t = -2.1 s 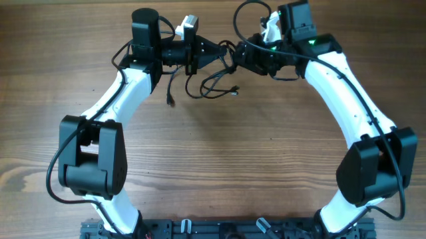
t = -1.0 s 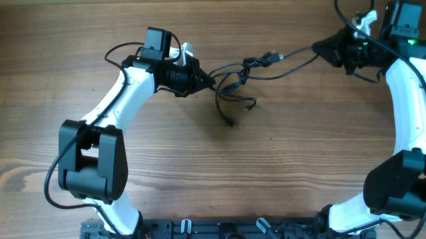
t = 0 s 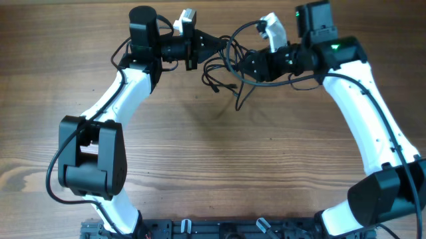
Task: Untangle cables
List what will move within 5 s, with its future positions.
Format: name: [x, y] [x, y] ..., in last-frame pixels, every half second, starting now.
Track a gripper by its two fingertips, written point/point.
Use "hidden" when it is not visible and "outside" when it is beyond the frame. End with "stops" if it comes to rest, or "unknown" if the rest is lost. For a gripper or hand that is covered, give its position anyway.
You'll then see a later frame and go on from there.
tangled black cables: [230, 70] [233, 67] [246, 66] [241, 76] [236, 78] [236, 77] [236, 76] [238, 77] [245, 85] [244, 86] [244, 74]
robot's left gripper: [225, 45]/[226, 45] [225, 46]/[225, 46] [225, 48]/[225, 47] [226, 60]/[226, 60] [227, 51]/[227, 51] [227, 50]/[227, 50] [227, 50]/[227, 50] [227, 51]/[227, 51] [216, 82]/[216, 82] [219, 74]/[220, 74] [228, 58]/[228, 58]
robot's right gripper: [240, 68]/[249, 63] [245, 65]/[245, 65] [354, 42]/[354, 43] [321, 19]/[339, 34] [253, 65]/[273, 65] [237, 70]/[248, 74] [221, 62]/[228, 67] [217, 70]/[219, 71] [241, 54]/[242, 56] [255, 50]/[255, 51] [242, 64]/[247, 69]

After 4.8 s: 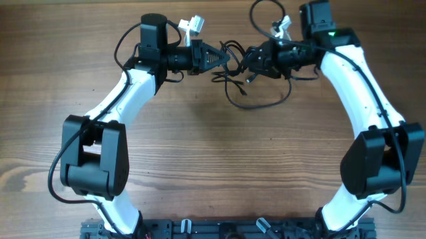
tangled black cables: [244, 74] [244, 74] [246, 74] [247, 73] [237, 82] [221, 85] [214, 79] [212, 85] [211, 86] stops
robot's left gripper: [228, 58]/[228, 58] [229, 59]/[229, 59] [226, 64]/[232, 58] [238, 65]/[238, 65] [231, 70]/[231, 70] [208, 87]/[208, 87] [198, 72]/[198, 72] [198, 74]/[198, 74] [198, 74]/[198, 74] [207, 73]/[207, 73] [196, 71]/[196, 71]
robot's right gripper: [244, 63]/[249, 68] [237, 69]/[240, 72] [237, 70]/[237, 70] [238, 66]/[239, 67] [256, 38]/[256, 38] [280, 52]/[281, 55] [215, 76]/[224, 69] [205, 88]/[210, 75] [204, 85]/[204, 85] [287, 32]/[287, 32] [226, 64]/[238, 51]

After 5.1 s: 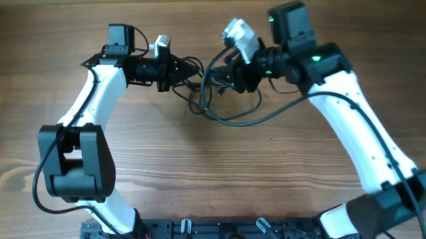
tangled black cables: [211, 89] [212, 86] [212, 86] [218, 81] [214, 87] [210, 88] [220, 82] [212, 49] [208, 63] [211, 67] [209, 72]
robot's left gripper: [198, 70]/[198, 70] [199, 70]/[199, 70] [199, 69]/[199, 69] [201, 70]/[201, 70] [198, 69]/[198, 69] [197, 69]/[197, 69] [198, 68]/[198, 68] [206, 28]/[206, 28] [198, 31]/[198, 31] [205, 40]/[205, 40] [210, 42]/[210, 42]
robot's right gripper: [216, 76]/[225, 61] [204, 84]/[208, 72] [201, 81]/[201, 80] [243, 54]/[243, 54] [240, 65]/[253, 64] [192, 92]/[197, 90] [259, 64]/[259, 64] [243, 72]/[243, 72] [247, 77]/[267, 83] [295, 39]/[323, 56] [272, 42]/[291, 40]

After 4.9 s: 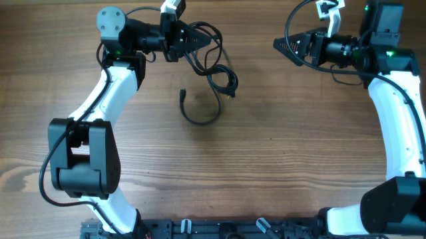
tangled black cables: [209, 71] [207, 74] [203, 75] [200, 75] [205, 75] [210, 74] [214, 73] [215, 72] [210, 72] [202, 72] [210, 74]
robot's left gripper: [209, 42]/[209, 42] [207, 44]/[207, 43] [207, 42]/[207, 42] [179, 40]/[173, 18] [179, 86]/[189, 75] [209, 76]/[215, 71] [214, 87]/[220, 84] [217, 85]/[224, 82] [211, 77]/[219, 76] [204, 76]/[205, 76] [209, 83]/[209, 83]
robot's right gripper: [275, 43]/[291, 39] [226, 78]/[246, 72] [216, 77]/[221, 76] [219, 82]/[222, 81] [227, 79]/[229, 79] [230, 79]/[232, 79] [229, 79]/[231, 80] [227, 80]/[229, 81] [227, 81]/[229, 81] [223, 71]/[224, 72] [216, 74]/[220, 73]

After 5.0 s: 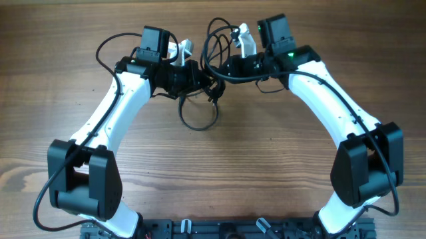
tangled black cables: [210, 74] [210, 74] [209, 77] [208, 80] [212, 82] stops
robot's left gripper: [209, 83]/[209, 83] [210, 82]/[210, 82] [215, 81]/[215, 81] [196, 90]/[196, 90] [211, 86]/[211, 85] [207, 85]/[207, 85] [211, 89]/[212, 89] [214, 80]/[214, 80] [217, 78]/[217, 78] [216, 76]/[216, 76] [215, 75]/[215, 75]
robot's right gripper: [216, 74]/[220, 73] [216, 77]/[217, 76] [230, 62]/[230, 62] [248, 39]/[248, 39] [222, 82]/[226, 82] [218, 71]/[219, 71] [254, 50]/[254, 50] [224, 68]/[229, 67] [223, 73]/[227, 73] [219, 84]/[222, 84] [217, 82]/[224, 82]

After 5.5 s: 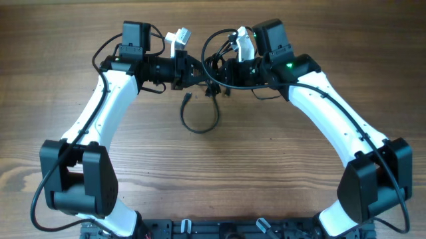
tangled black cables: [214, 80] [215, 82] [208, 82] [202, 80] [202, 84] [206, 90] [207, 91] [210, 87] [213, 83] [213, 83] [209, 84]
robot's left gripper: [215, 74]/[215, 74] [207, 80]/[208, 80] [183, 84]/[183, 84] [168, 47]/[168, 47] [211, 94]/[241, 78] [167, 83]/[183, 74] [166, 91]/[177, 83] [177, 79]/[177, 79] outside [172, 25]/[172, 25] [153, 51]/[177, 25]
robot's right gripper: [214, 75]/[215, 75] [222, 60]/[222, 60] [240, 64]/[252, 69] [234, 43]/[248, 51] [282, 39]/[296, 53] [271, 47]/[287, 57] [267, 49]/[285, 59] [266, 51]/[283, 61] [223, 45]/[235, 45] [219, 38]/[226, 36] [246, 39]/[247, 39]

